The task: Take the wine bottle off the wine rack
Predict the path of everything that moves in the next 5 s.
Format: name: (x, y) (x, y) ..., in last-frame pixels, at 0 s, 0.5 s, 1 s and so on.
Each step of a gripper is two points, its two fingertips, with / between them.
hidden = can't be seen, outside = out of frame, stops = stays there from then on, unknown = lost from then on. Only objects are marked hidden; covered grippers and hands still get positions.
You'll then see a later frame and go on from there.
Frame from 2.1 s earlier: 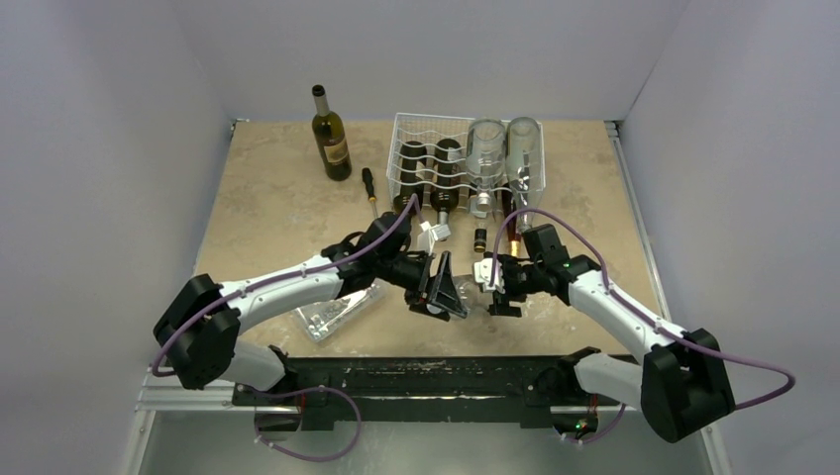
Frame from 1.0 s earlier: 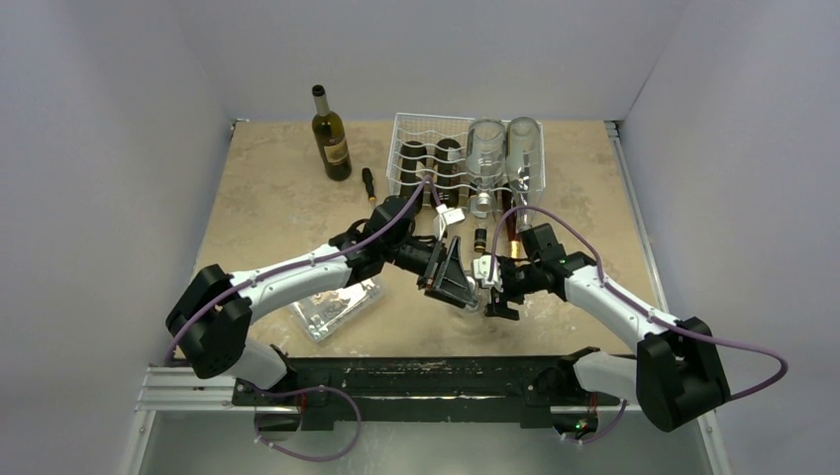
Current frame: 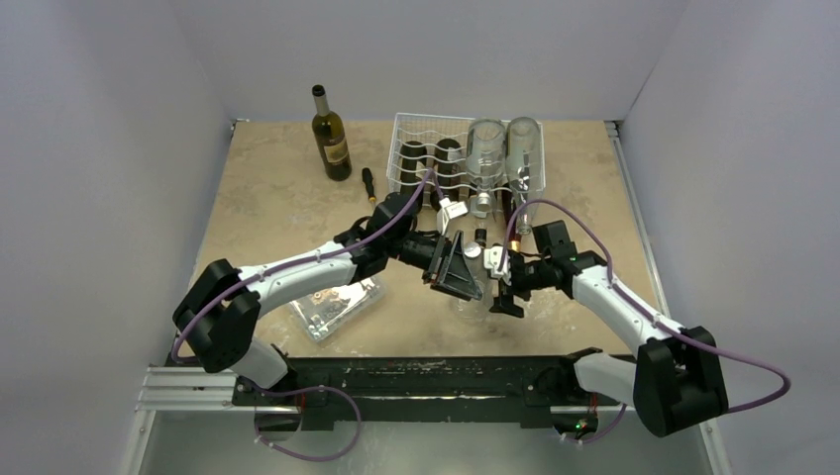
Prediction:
clear bottle with silver cap: (467, 282) (466, 288) (467, 289) (467, 289) (467, 289) (467, 289) (467, 289) (467, 289) (467, 288) (461, 290) (436, 290)
robot's left gripper: (471, 298)/(480, 296) (471, 295)/(480, 295) (446, 290)/(454, 302) (428, 274)/(444, 297) (432, 277)/(448, 311) (436, 256)/(455, 293) (457, 253)/(474, 291) (472, 251)/(484, 280) (477, 257)/(485, 275) (478, 263)/(482, 273) (450, 262)/(456, 271)
robot's right gripper: (488, 310)/(488, 275) (491, 310)/(491, 274) (495, 299)/(498, 262) (502, 278)/(516, 242) (518, 262)/(543, 233) stops

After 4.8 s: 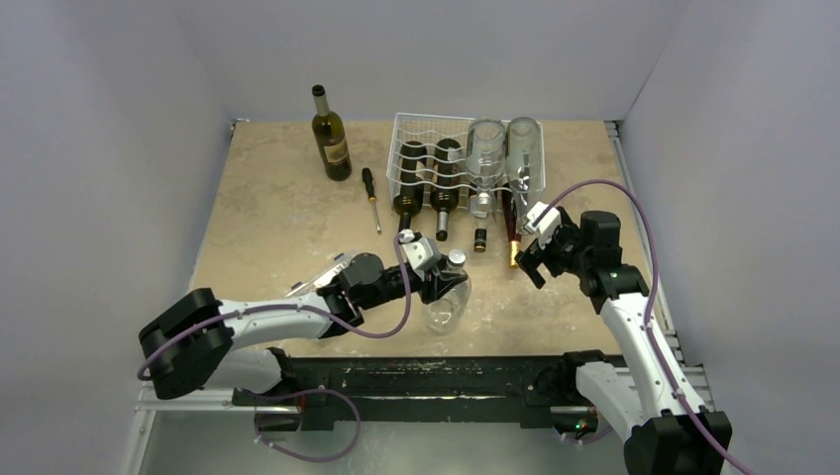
clear bottle with silver cap: (448, 295) (411, 279) (378, 261) (354, 234) (341, 203) (331, 185) (311, 172) (302, 161) stops
robot's left gripper: (462, 264)/(467, 274) (417, 244)/(424, 251) (379, 222)/(388, 228) (351, 193)/(361, 197) (327, 165)/(337, 166) (324, 149)/(333, 151) (296, 140)/(306, 140) (283, 127)/(293, 126) (285, 123)/(294, 123) (256, 104)/(287, 101) (251, 144)/(288, 135)

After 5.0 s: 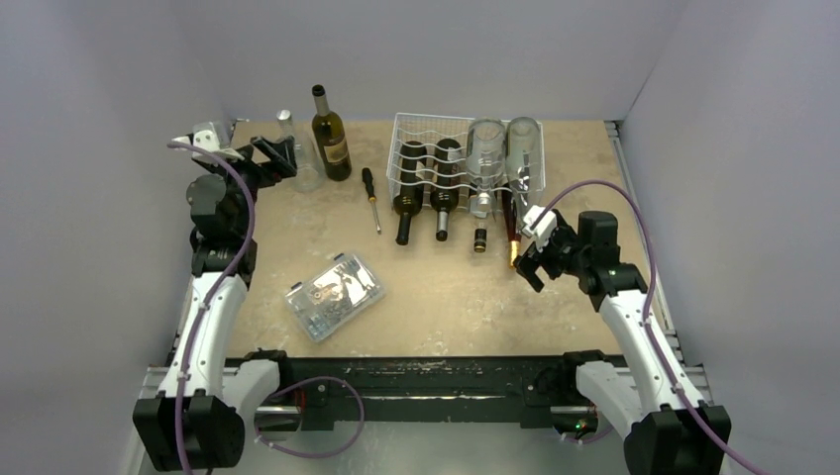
robot's left gripper: (253, 146)/(290, 138) (305, 206)/(336, 207) (319, 226)/(350, 232) (327, 232)/(356, 234) (332, 232)/(360, 235) (329, 229)/(357, 233) stops
robot's right gripper: (517, 269)/(540, 239) (512, 266)/(535, 235) (507, 207)/(535, 184) (510, 191)/(544, 186) (512, 197)/(542, 199) (511, 196)/(533, 200) (510, 201)/(529, 206) (509, 199)/(527, 203) (511, 202)/(523, 205) (517, 203)/(530, 208) (519, 208)/(530, 213)

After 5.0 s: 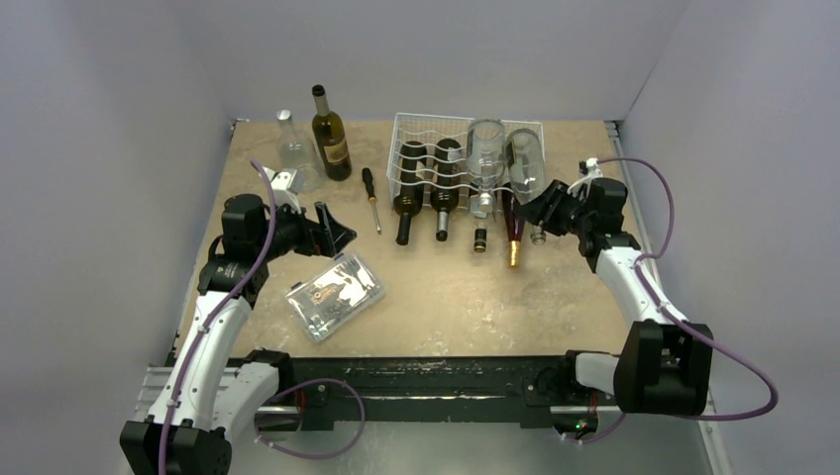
clear wine bottle with dark label: (529, 176) (535, 172) (538, 168) (534, 163) (523, 160) (490, 180) (461, 202) (440, 227) (438, 264) (441, 268) (438, 277)
robot's left gripper: (326, 228)/(355, 233) (326, 228)/(355, 233) (326, 228)/(355, 233) (326, 228)/(355, 233) (326, 228)/(355, 233) (326, 228)/(354, 233) (326, 225)/(355, 233) (350, 232)/(372, 259) (390, 257)/(402, 302) (426, 265)/(428, 307) (438, 262)/(437, 304)
robot's right gripper: (519, 208)/(530, 213) (523, 205)/(533, 211) (528, 202)/(536, 208) (526, 195)/(535, 201) (522, 193)/(530, 197) (508, 208)/(515, 210) (479, 242)/(484, 240) (462, 264)/(467, 263) (463, 295)/(469, 291) (467, 298)/(473, 291) (462, 307)/(468, 299)

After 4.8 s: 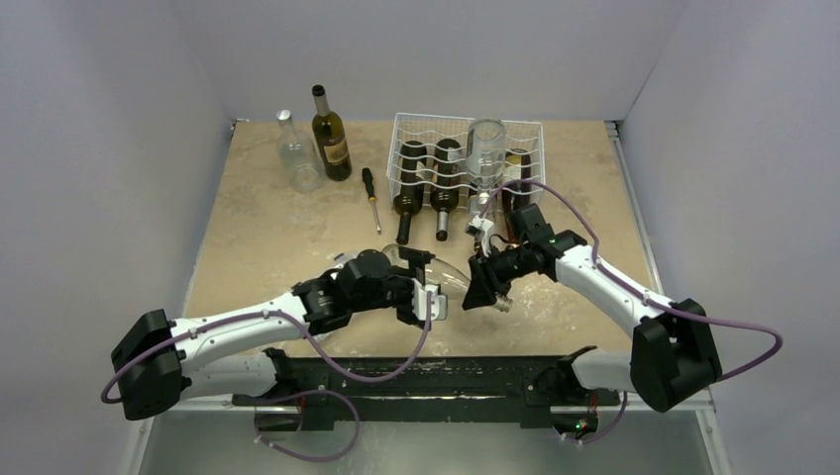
robot's left gripper: (436, 259)/(437, 301) (446, 264)/(443, 305) (451, 262)/(446, 301) (450, 264)/(444, 302) (449, 268)/(444, 300) (450, 274)/(447, 307) (448, 274)/(448, 309) (447, 274)/(452, 309) (445, 271)/(455, 304) (436, 267)/(451, 299) (437, 262)/(455, 291)
robot's right gripper: (463, 305)/(468, 298) (463, 308)/(468, 300) (463, 308)/(468, 300) (463, 308)/(469, 300) (464, 309)/(469, 301) (458, 308)/(463, 285) (477, 296)/(479, 264) (492, 294)/(488, 255) (507, 272)/(512, 234) (511, 254)/(523, 224) (512, 249)/(527, 222)

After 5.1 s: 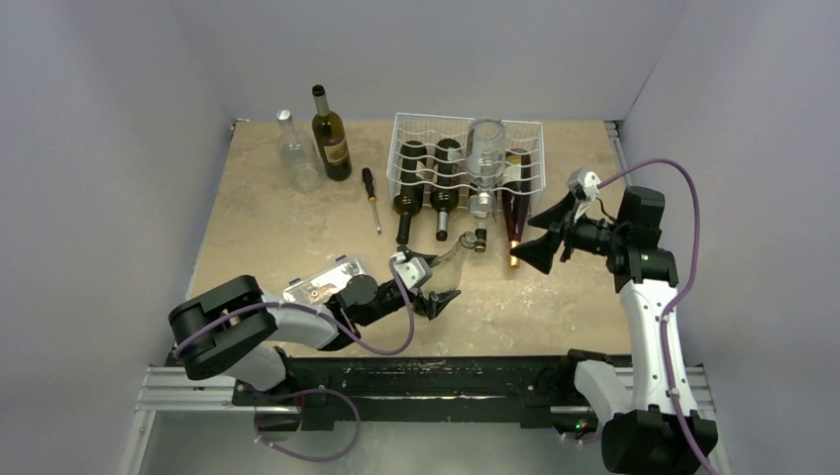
clear wine bottle with dark label: (444, 273) (448, 271) (450, 273) (440, 281) (431, 287) (429, 289) (429, 289) (429, 289) (429, 289) (430, 291) (422, 288)
robot's left gripper: (442, 261)/(460, 290) (457, 258)/(475, 286) (451, 262)/(468, 290) (444, 265)/(461, 294) (432, 270)/(451, 299) (423, 269)/(444, 301) (413, 259)/(437, 291) (417, 249)/(441, 282) (434, 250)/(452, 283) (442, 258)/(448, 268) (436, 251)/(443, 261)

